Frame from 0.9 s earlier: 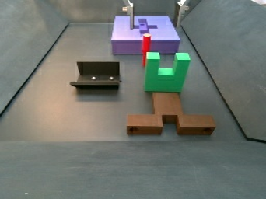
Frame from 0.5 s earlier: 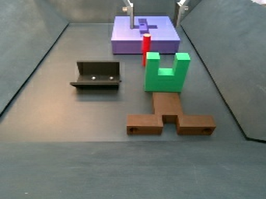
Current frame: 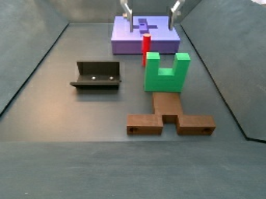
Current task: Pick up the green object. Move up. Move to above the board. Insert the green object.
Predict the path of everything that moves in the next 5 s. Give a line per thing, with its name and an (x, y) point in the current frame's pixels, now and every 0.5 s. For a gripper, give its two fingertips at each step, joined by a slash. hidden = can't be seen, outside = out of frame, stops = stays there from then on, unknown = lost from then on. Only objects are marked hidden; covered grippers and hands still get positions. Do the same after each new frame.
green U-shaped block: (166, 74) (166, 74) (166, 74) (166, 74) (166, 73) (164, 72) (164, 71) (162, 71) (164, 64) (174, 19) (174, 4)
gripper: (131, 29)/(167, 28) (133, 41)/(168, 39) (134, 51)/(168, 49) (133, 62)/(166, 61) (133, 69)/(165, 67) (141, 67)/(155, 67) (140, 68)/(154, 67) (139, 67)/(153, 67) (140, 59)/(155, 59) (144, 12)/(163, 11) outside

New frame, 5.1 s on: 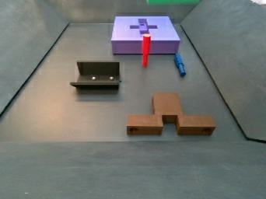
green U-shaped block: (174, 1) hidden hidden hidden (150, 0) (145, 2) (141, 4) (140, 6) (143, 8) (144, 11) (144, 15)
gripper: outside outside outside outside outside outside outside outside (125, 2)/(135, 2) (128, 5)/(138, 5) (128, 12)/(138, 11)

